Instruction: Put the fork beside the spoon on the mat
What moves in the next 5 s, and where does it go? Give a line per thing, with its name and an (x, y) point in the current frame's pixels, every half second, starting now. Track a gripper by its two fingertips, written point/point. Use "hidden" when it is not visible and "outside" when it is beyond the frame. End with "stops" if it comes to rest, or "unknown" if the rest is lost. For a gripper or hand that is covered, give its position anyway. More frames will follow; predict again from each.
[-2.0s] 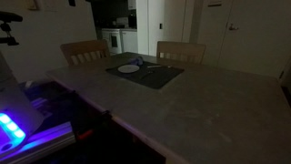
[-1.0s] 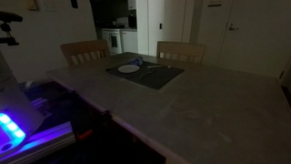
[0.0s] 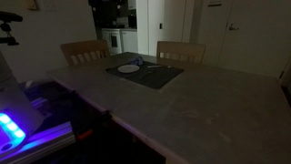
gripper: (119, 16)/(101, 18) (119, 16)/(101, 17) (134, 18)/(119, 16) (148, 24)/(136, 19) (147, 26)/(137, 20) (149, 40)/(141, 34) (150, 46)/(143, 41) (150, 47)/(143, 42) (156, 52)/(151, 48) (162, 61)/(159, 56) (163, 65)/(161, 61)

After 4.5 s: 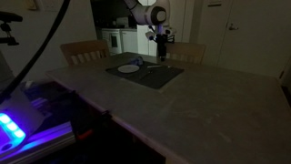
silver fork: (160, 67) (160, 67) (160, 67) (160, 67) (160, 67) (161, 65) (162, 62) (164, 60) (165, 61) (166, 63) (165, 65)
gripper: (163, 61)/(160, 57) (163, 65)/(161, 61) (165, 67)/(163, 63) (164, 68)/(164, 66) (164, 67)/(164, 67) (164, 66)/(164, 66) (167, 63)/(167, 63) (170, 60)/(169, 60) (170, 61)/(169, 61) (172, 65)/(171, 65) (171, 65)/(170, 65)

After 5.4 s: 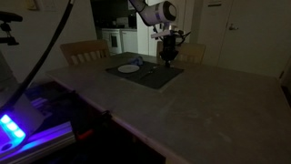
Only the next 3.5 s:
silver fork: (163, 67) (163, 70) (161, 72) (160, 73) (157, 76) (153, 77) stops
gripper: (168, 67)/(167, 67) (168, 71)/(167, 70) (166, 72)/(165, 72) (164, 74)/(163, 73) (162, 75)/(161, 75) (156, 77)/(155, 76) (157, 76)/(156, 75) (158, 76)/(155, 75)

